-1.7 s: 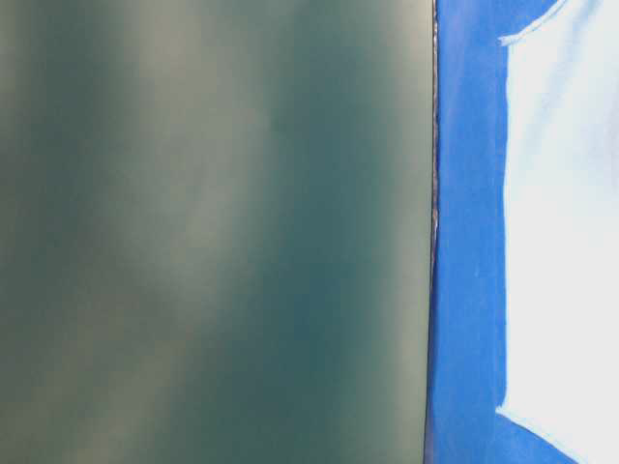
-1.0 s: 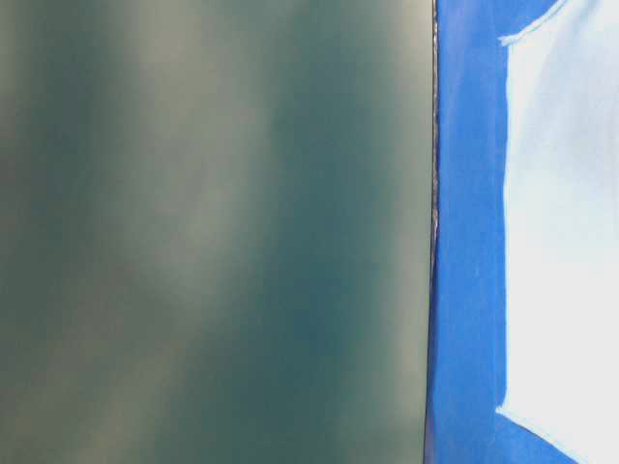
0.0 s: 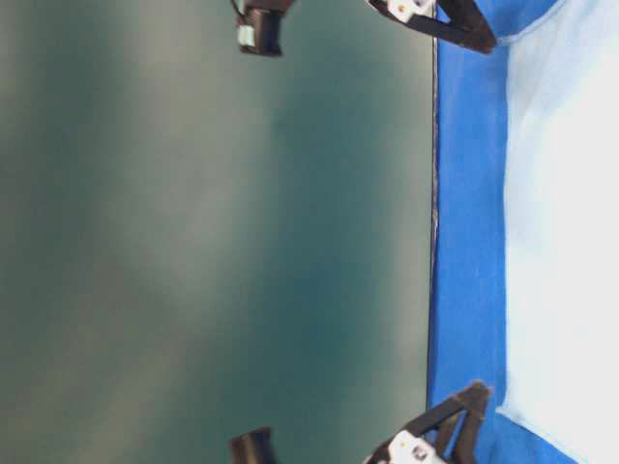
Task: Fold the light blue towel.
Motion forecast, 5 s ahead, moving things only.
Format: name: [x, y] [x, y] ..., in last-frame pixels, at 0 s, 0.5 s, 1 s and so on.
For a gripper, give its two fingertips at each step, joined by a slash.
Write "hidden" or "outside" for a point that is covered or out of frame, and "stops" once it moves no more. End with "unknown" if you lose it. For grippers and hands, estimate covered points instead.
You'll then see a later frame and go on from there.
light blue towel: [565, 227] [550, 226] [535, 226] [526, 224] [543, 219] [569, 224] [594, 232] [594, 232] [594, 232] [594, 232] [586, 232]
left gripper: [479, 384]/[489, 391] [458, 379]/[467, 386] [437, 375]/[445, 382] [431, 377]/[437, 384] [481, 407]/[488, 416] outside outside outside outside [506, 410]/[550, 429] [517, 411]/[556, 424]
right gripper: [486, 51]/[493, 44] [466, 53]/[473, 45] [445, 54]/[452, 46] [432, 50]/[438, 43] [447, 25]/[454, 18] outside outside outside outside outside outside

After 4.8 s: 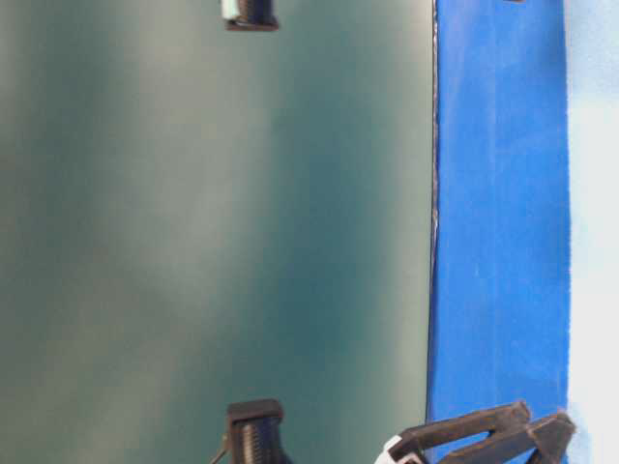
light blue towel: [594, 232] [576, 232] [557, 232] [539, 232] [444, 235] [452, 241] [453, 196] [441, 150] [459, 43] [516, 45] [549, 108]
left gripper: [525, 408]/[570, 421] [505, 416]/[537, 428] [485, 424]/[504, 434] [466, 432]/[472, 441] [342, 423]/[351, 434] [336, 380]/[345, 391] [299, 176]/[311, 186] [300, 99]/[312, 109] outside [508, 0]/[522, 5] [567, 91]/[582, 101]
right gripper: outside outside outside [462, 17]/[470, 10] [312, 1]/[317, 0] [317, 45]/[324, 37] [283, 169]/[290, 157] [285, 193]/[293, 185] outside [353, 150]/[360, 144] [377, 195]/[384, 188]

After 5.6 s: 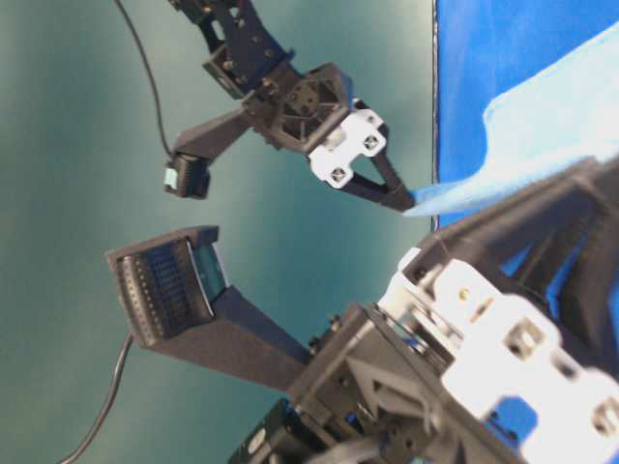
light blue towel: [556, 140] [553, 171] [553, 171] [553, 171] [553, 171] [553, 171] [552, 171] [548, 170] [544, 168] [529, 174] [520, 171]
left gripper: [589, 163]/[617, 179] [601, 208]/[617, 235] [366, 308]/[380, 336] [305, 331]/[318, 352] [292, 334]/[305, 342] [392, 269]/[401, 275] [450, 252]/[458, 257] [453, 255]/[461, 260] [457, 258]/[463, 263] [425, 259]/[432, 264] [416, 264]/[424, 270]
right gripper: [406, 210]/[414, 202] [423, 205]/[430, 198] [324, 112]/[331, 106] [318, 73]/[325, 67] [338, 49]/[345, 43] [407, 83]/[415, 77] [469, 109]/[476, 102] [471, 111]/[478, 105] [473, 114]/[479, 107] [437, 116]/[444, 109] [416, 105]/[423, 97]

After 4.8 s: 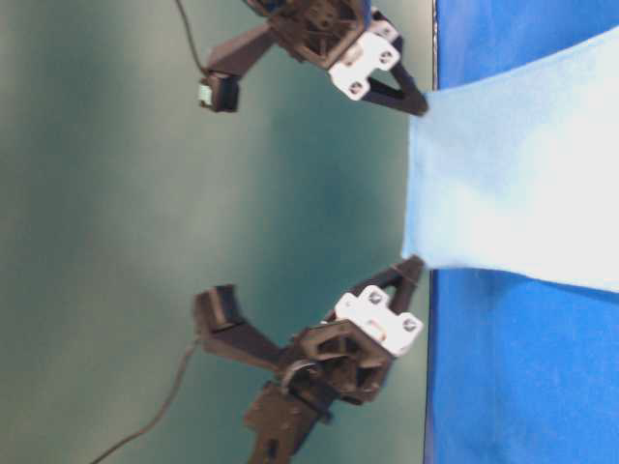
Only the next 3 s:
light blue towel: [522, 173] [516, 168] [563, 155] [577, 159] stops
left gripper: [415, 257]/[422, 263] [419, 273]/[427, 280] [539, 275]/[549, 284] [612, 282]/[617, 290] [599, 276]/[617, 292] [470, 312]/[503, 333] outside
right gripper: [420, 115]/[427, 108] [410, 89]/[417, 81] [504, 43]/[511, 34] [584, 40]/[593, 28] [580, 40]/[611, 31] [477, 21]/[501, 10] outside

